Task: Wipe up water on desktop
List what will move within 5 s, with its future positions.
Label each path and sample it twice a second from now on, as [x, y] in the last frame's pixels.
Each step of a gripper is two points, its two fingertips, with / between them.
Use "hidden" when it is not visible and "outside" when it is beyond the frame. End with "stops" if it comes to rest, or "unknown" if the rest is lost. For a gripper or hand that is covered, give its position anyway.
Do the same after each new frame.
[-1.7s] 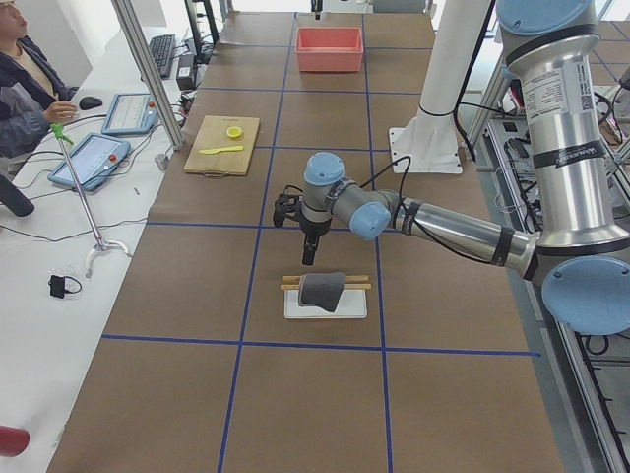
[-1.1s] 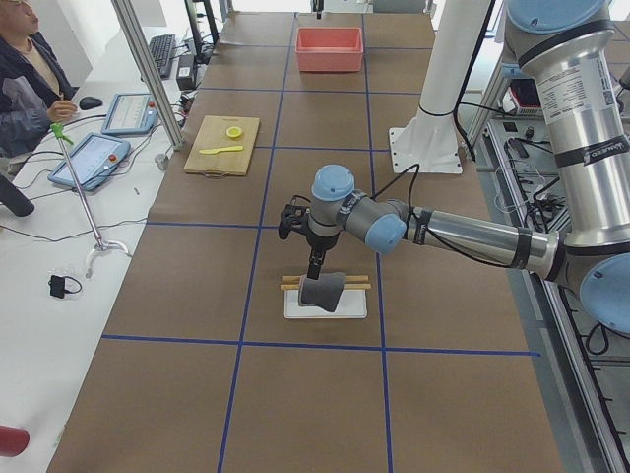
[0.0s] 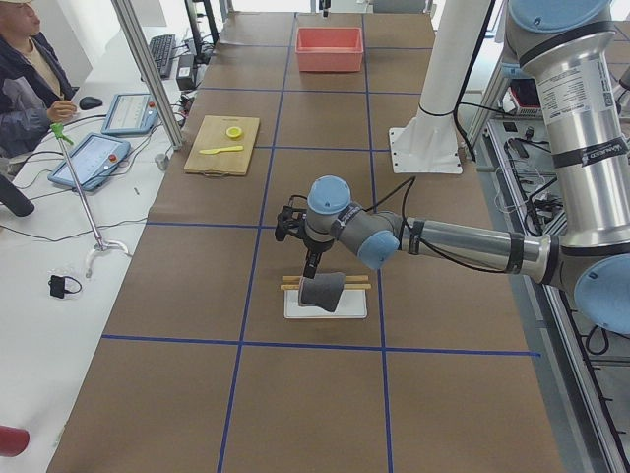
dark grey cloth: [322, 292] [322, 292] [322, 292] [322, 292] [322, 292] [322, 292] [322, 293] [318, 271] [311, 235] [302, 185] [293, 136]
robot's left gripper: [308, 273]/[316, 244] [320, 282]/[323, 252] [325, 299]/[325, 271] [326, 293]/[325, 280] [327, 296]/[326, 281] [328, 295]/[327, 281] [329, 290]/[328, 281] [332, 269]/[332, 269] [319, 224]/[319, 223] [297, 154]/[297, 154] [295, 118]/[295, 118]
robot's right gripper: [324, 18]/[320, 12] [325, 19]/[320, 12] [325, 20]/[321, 14] [326, 20]/[321, 14] [326, 20]/[321, 14] [326, 20]/[322, 14] [326, 21]/[322, 15] [326, 21]/[322, 15] [325, 21]/[321, 15] [318, 34]/[315, 28] [315, 60]/[311, 55]

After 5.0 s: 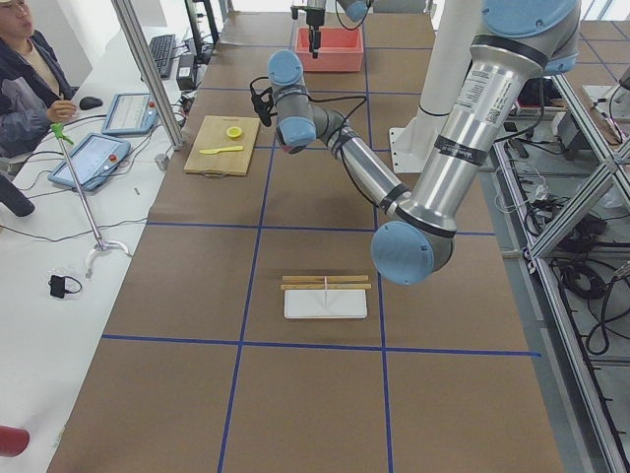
dark grey cloth: [292, 136] [298, 124] [305, 113] [316, 111] [326, 109] [332, 108] [334, 108] hidden hidden hidden hidden
robot's left gripper: [295, 119]/[295, 119] [299, 104]/[299, 104] [308, 98]/[308, 98] [319, 94]/[319, 94] [329, 92]/[329, 92] [333, 91]/[333, 91] [334, 91]/[334, 91] [334, 92]/[333, 90] [325, 96]/[315, 81] [312, 99]/[295, 78] [307, 105]/[290, 83]
robot's right gripper: [315, 59]/[311, 53] [332, 88]/[326, 82] [343, 101]/[335, 94] [341, 108]/[332, 101] [341, 111]/[331, 104] [343, 111]/[334, 105] [340, 110]/[338, 109] [340, 109]/[339, 109] [340, 103]/[340, 103] [343, 92]/[342, 92] [346, 97]/[345, 97]

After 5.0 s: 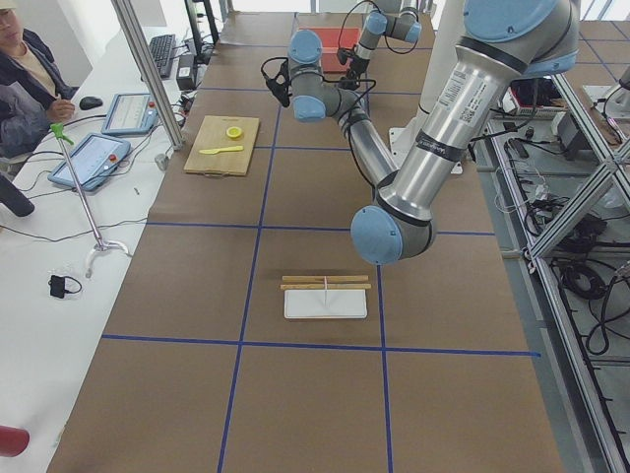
dark grey cloth: hidden hidden [348, 119] [343, 103] [340, 99] [338, 111] [337, 111] [335, 96] [331, 82] [327, 69] [323, 56]
robot's left gripper: [307, 104]/[290, 83] [302, 122]/[285, 100] [291, 142]/[275, 117] [276, 157]/[260, 131] [271, 166]/[255, 139] [271, 172]/[255, 146] [271, 176]/[256, 149] stops
robot's right gripper: [345, 96]/[345, 96] [353, 131]/[353, 130] [349, 120]/[349, 120] [345, 90]/[345, 90] [344, 107]/[344, 107] [347, 124]/[347, 124] [340, 101]/[340, 101] [338, 90]/[338, 90] [342, 110]/[342, 110] [337, 101]/[337, 100] [328, 65]/[328, 65]

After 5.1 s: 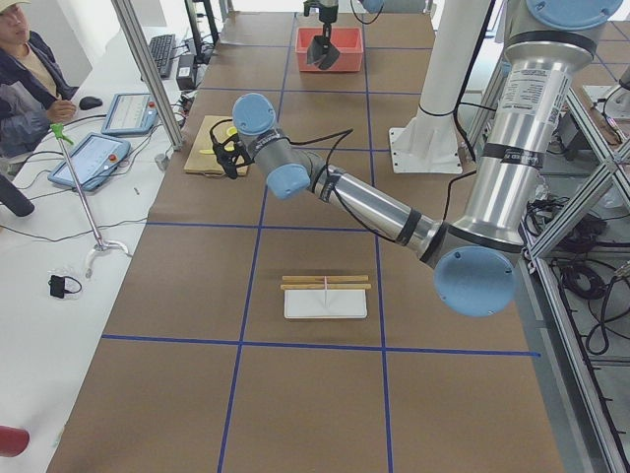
robot's left gripper: [270, 177]/[255, 150] [268, 177]/[253, 150] [267, 178]/[252, 150] [266, 178]/[251, 151] [260, 204]/[250, 174] [248, 262]/[251, 231] [266, 287]/[273, 258] [284, 296]/[293, 266] [296, 313]/[305, 282] [293, 309]/[301, 276] [288, 322]/[296, 288]
robot's right gripper: [325, 55]/[325, 54] [317, 14]/[317, 13] [321, 15]/[321, 13] [325, 22]/[325, 15] [326, 23]/[326, 14] [326, 22]/[326, 14] [326, 22]/[326, 14] [326, 23]/[326, 14] [325, 22]/[324, 13] [323, 19]/[321, 9] [325, 17]/[322, 6]

